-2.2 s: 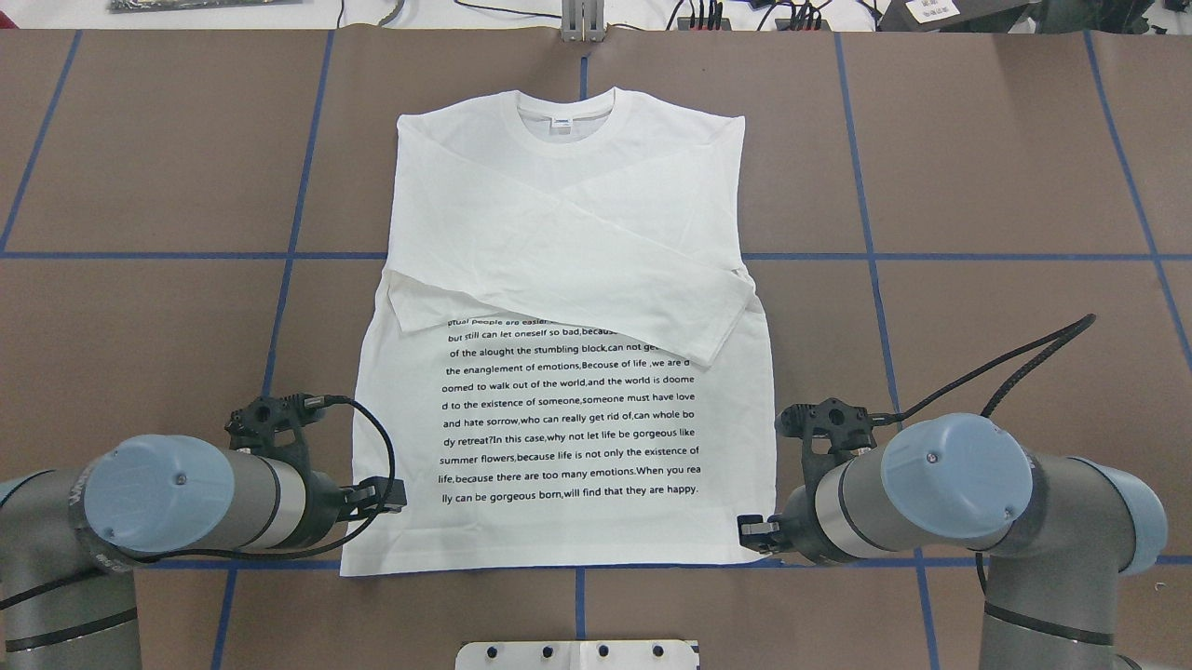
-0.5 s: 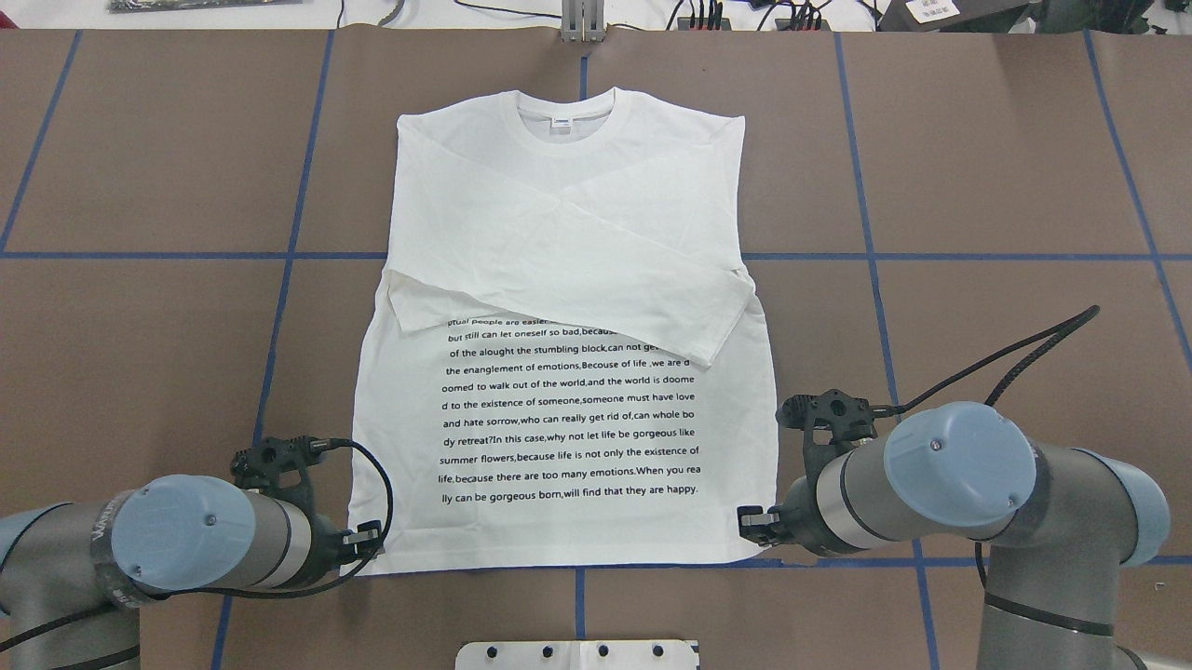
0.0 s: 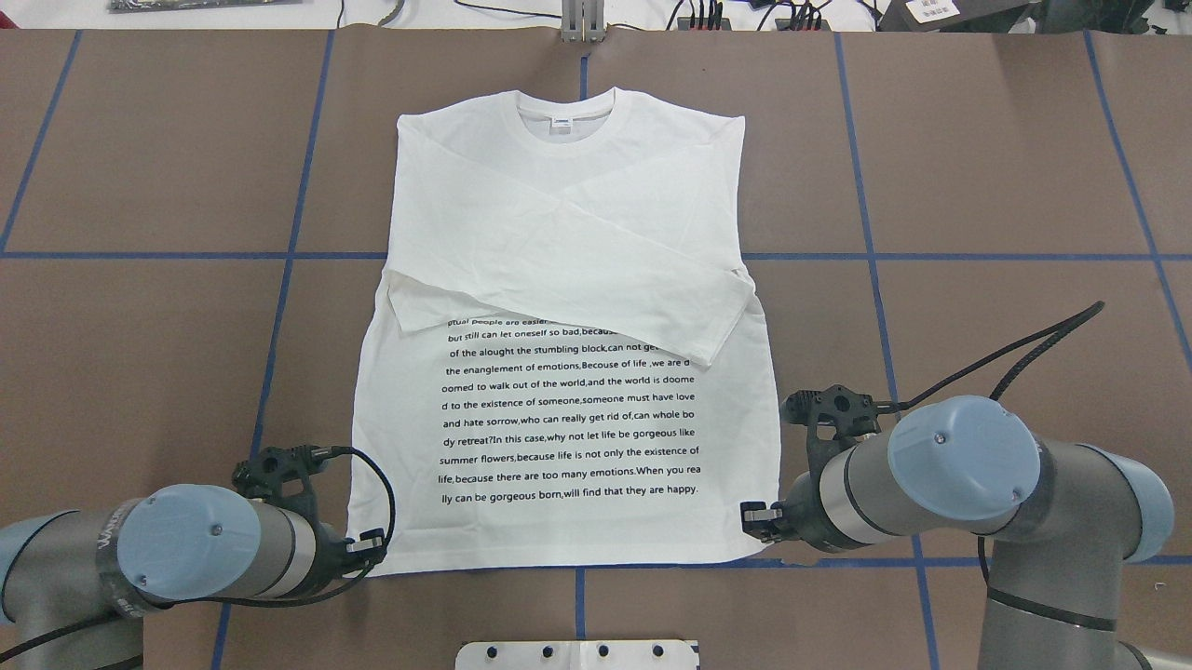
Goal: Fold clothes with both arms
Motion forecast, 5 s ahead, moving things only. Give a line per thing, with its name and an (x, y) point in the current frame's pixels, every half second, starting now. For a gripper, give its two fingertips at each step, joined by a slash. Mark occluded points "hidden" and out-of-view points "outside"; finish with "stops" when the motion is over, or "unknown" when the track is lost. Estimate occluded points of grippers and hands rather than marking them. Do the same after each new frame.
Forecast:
white long-sleeve shirt: (566, 339) (566, 342) (569, 342) (568, 374) (565, 412) (564, 431) (564, 421) (564, 375) (560, 351) (557, 337) (554, 327)
robot's left gripper: (341, 567)/(371, 559) (355, 567)/(366, 564) (379, 562)/(382, 562) (362, 567)/(365, 567) (341, 624)/(344, 623) outside (347, 628)/(350, 627) (323, 490)/(325, 489) (329, 402)/(332, 401) (323, 310)/(326, 309) (338, 255)/(341, 254)
robot's right gripper: (764, 532)/(767, 532) (766, 530)/(769, 530) (772, 516)/(774, 516) (785, 512)/(788, 512) (821, 577)/(824, 577) (831, 617)/(834, 617) (799, 532)/(801, 532) (791, 419)/(794, 420) (784, 336)/(786, 337) (769, 283)/(772, 284) (744, 231)/(746, 232)

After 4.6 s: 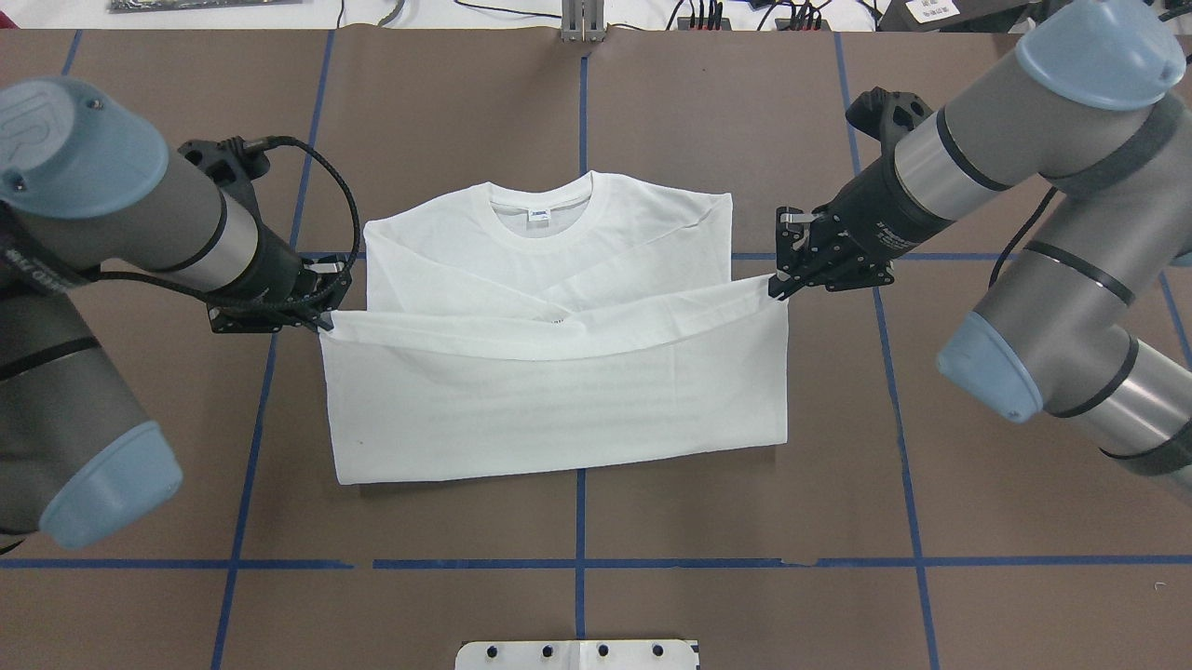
white long-sleeve shirt: (557, 335) (553, 324) (550, 312) (546, 301) (542, 293) (538, 285) stops
robot's left gripper: (324, 289)/(326, 288) (341, 246)/(344, 245) (342, 223)/(344, 222) (343, 203)/(345, 202) (345, 200)/(347, 199) (342, 183)/(344, 182) (348, 172)/(350, 171) (353, 174)/(358, 171) (325, 182)/(383, 154) (325, 177)/(385, 148) (329, 168)/(391, 134)
robot's right gripper: (765, 268)/(767, 269) (740, 220)/(742, 221) (719, 180)/(721, 181) (716, 169)/(718, 170) (722, 170)/(724, 171) (721, 168)/(723, 169) (723, 167)/(725, 168) (718, 175)/(720, 175) (703, 184)/(745, 194) (715, 240)/(781, 252) (704, 326)/(770, 336)

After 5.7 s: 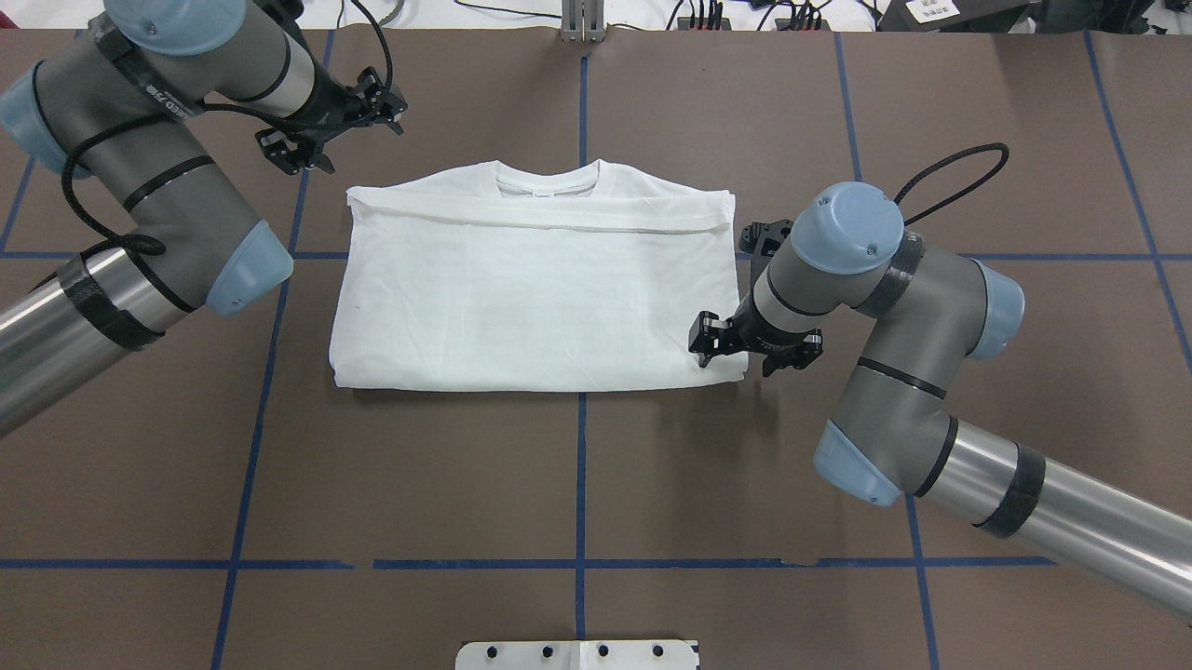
white long-sleeve shirt: (538, 283) (538, 283) (543, 286) (602, 318) (689, 385) (746, 467) (754, 480) (762, 494) stops
robot's left gripper: (333, 165)/(396, 130) (334, 165)/(397, 130) (335, 164)/(398, 130) (335, 163)/(398, 128) (343, 166)/(407, 131) (357, 179)/(421, 144) (367, 193)/(430, 159) (389, 216)/(455, 183) (463, 356)/(534, 323) (512, 489)/(580, 449) (503, 517)/(568, 477)
robot's right gripper: (705, 360)/(762, 369) (709, 372)/(753, 378) (731, 377)/(735, 378) (803, 412)/(806, 413) (893, 495)/(895, 495) (922, 659)/(925, 659) outside (807, 646)/(888, 648) (775, 449)/(853, 467) (790, 380)/(866, 401) (792, 373)/(868, 392)

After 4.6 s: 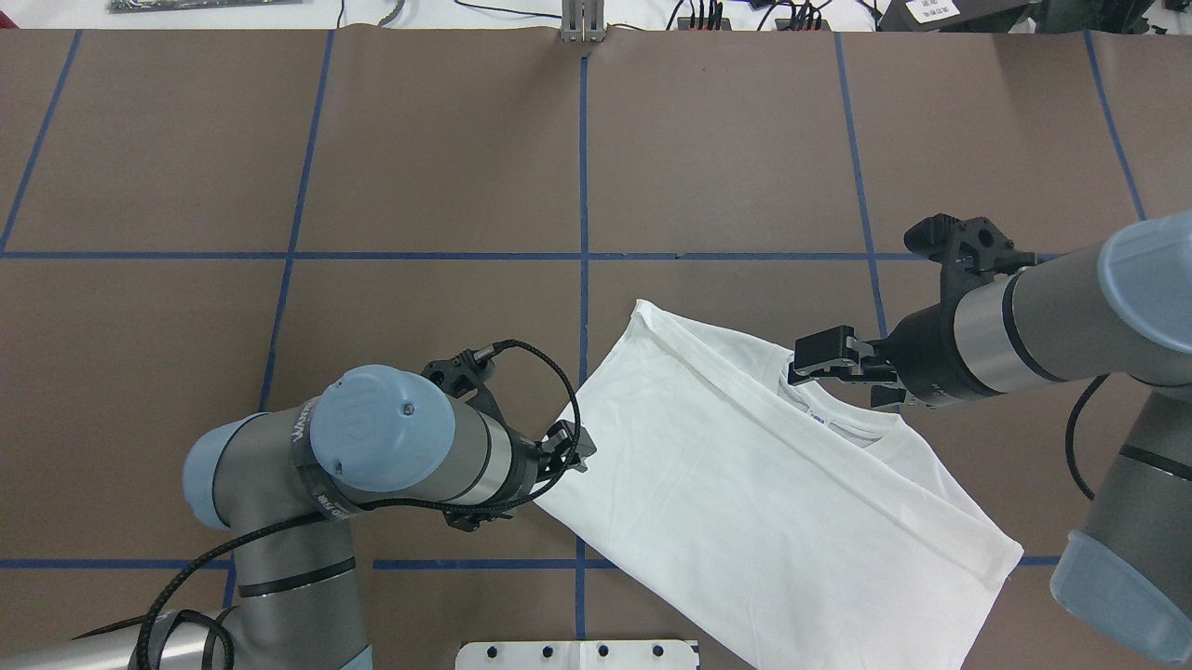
white long-sleeve shirt: (766, 499) (766, 499) (766, 499) (766, 499) (760, 494) (752, 487) (692, 435) (627, 374) (596, 319) (595, 310) (593, 300)
robot's left gripper: (511, 504)/(578, 463) (504, 517)/(568, 478) (511, 515)/(571, 479) (522, 506)/(573, 474) (533, 492)/(563, 474) (541, 455)/(543, 454) (490, 348)/(492, 346) (449, 238)/(451, 237) (480, 151)/(482, 149) (494, 124)/(497, 123) (484, 100)/(518, 84)

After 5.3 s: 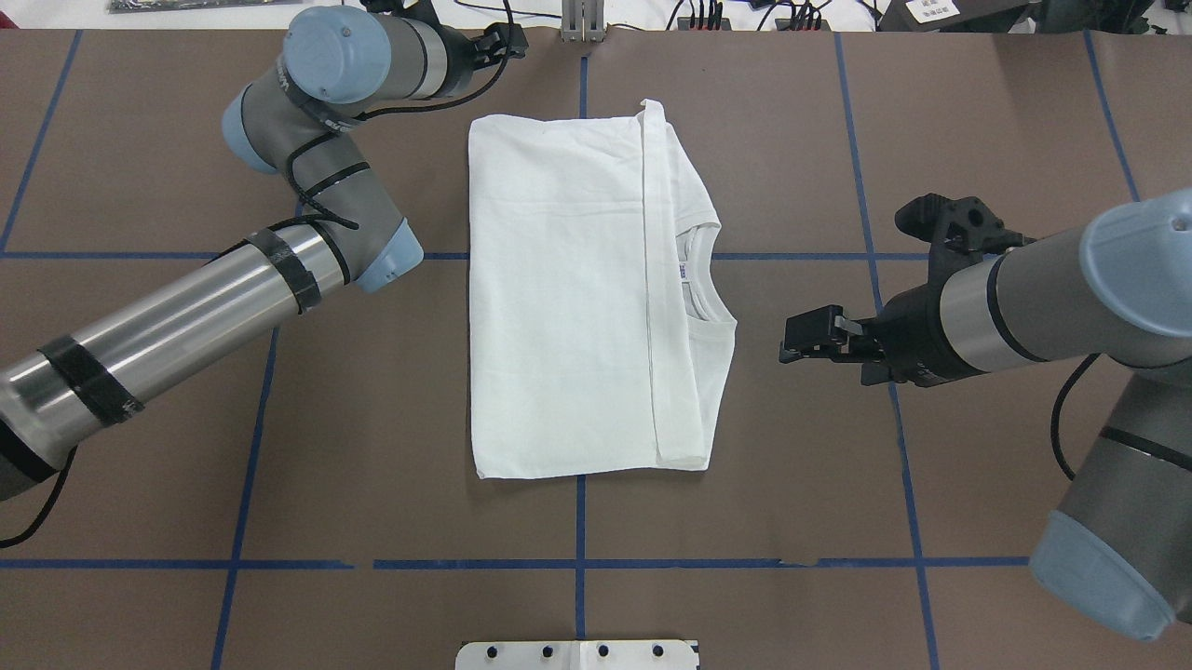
robot's left gripper: (460, 75)/(515, 47) (420, 103)/(478, 77) (398, 196)/(463, 171) (435, 277)/(504, 250) (403, 302)/(471, 277) (388, 311)/(455, 286) (391, 316)/(458, 292) (394, 316)/(461, 291) (405, 323)/(472, 299) (421, 323)/(489, 298) (430, 320)/(498, 294)
robot's right gripper: (778, 351)/(853, 371) (732, 344)/(806, 356) (670, 365)/(746, 354) (638, 412)/(705, 382) (642, 426)/(705, 392) (643, 446)/(705, 412) (650, 456)/(711, 421) (665, 458)/(725, 423) (696, 446)/(757, 413) (765, 442)/(828, 410) (740, 392)/(806, 362)

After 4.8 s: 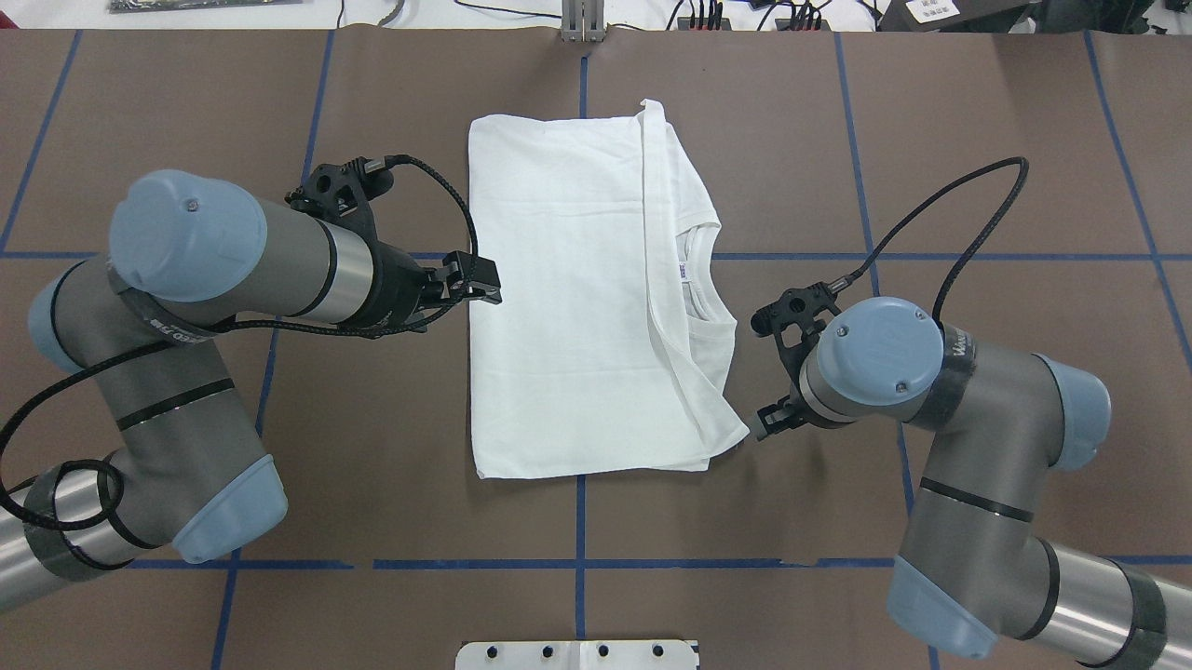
robot's right gripper: (772, 422)/(837, 391) (688, 363)/(753, 333) (646, 342)/(707, 314) (656, 340)/(716, 313) (681, 341)/(740, 315) (751, 322)/(810, 292) (733, 298)/(794, 268) (667, 271)/(725, 242) (653, 290)/(709, 261) (667, 302)/(722, 272) (719, 279)/(776, 252)

